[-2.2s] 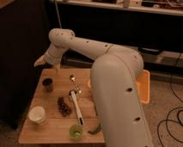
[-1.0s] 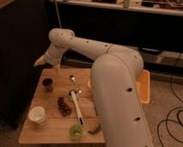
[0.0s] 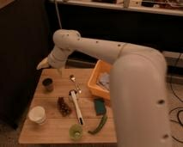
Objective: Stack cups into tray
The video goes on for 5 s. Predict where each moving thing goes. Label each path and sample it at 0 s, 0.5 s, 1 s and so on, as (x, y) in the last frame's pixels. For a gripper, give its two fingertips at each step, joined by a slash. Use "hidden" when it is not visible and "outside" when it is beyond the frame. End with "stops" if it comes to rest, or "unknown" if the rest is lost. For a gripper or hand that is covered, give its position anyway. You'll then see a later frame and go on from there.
robot's right gripper: (39, 69)/(60, 76) (51, 85)/(73, 93) (66, 102)/(88, 112) (68, 104)/(90, 114) (76, 114)/(95, 127) (75, 123)/(94, 135) (73, 123)/(92, 134) (71, 107)/(90, 117) (70, 103)/(88, 112) (70, 103)/(88, 113) (65, 99)/(84, 107)

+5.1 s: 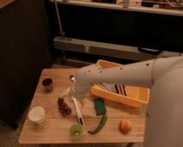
dark metal cup: (48, 85) (48, 85) (48, 85) (48, 85) (48, 85) (48, 85) (51, 86) (56, 89) (61, 92) (70, 102) (77, 124)
robot's right gripper: (62, 97)/(82, 105) (48, 86)/(67, 91) (45, 83)/(64, 88) (47, 79)/(65, 84) (47, 79)/(64, 83) (47, 82)/(58, 85) (45, 83)/(54, 86) (52, 84)/(53, 84) (64, 90)/(65, 90) (75, 102)/(76, 103) (86, 123)/(88, 124)

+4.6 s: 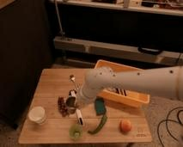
dark metal cup: (72, 105) (79, 129) (75, 136) (74, 134) (75, 130) (75, 128) (73, 127) (74, 128) (75, 129) stops
robot's right gripper: (77, 105)/(78, 105) (87, 129)/(88, 129) (83, 139)/(85, 139) (81, 135)/(83, 135) (81, 132)/(83, 133) (81, 129)/(82, 130) (73, 128)/(85, 131) (69, 125)/(91, 131) (73, 123)/(94, 130) (73, 122)/(92, 129) (76, 117)/(93, 124)

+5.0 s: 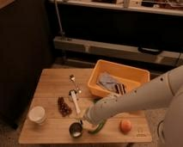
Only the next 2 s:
robot's right gripper: (76, 117)/(93, 124) (75, 116)/(91, 123) (71, 124)/(90, 130) (71, 137)/(85, 142) outside

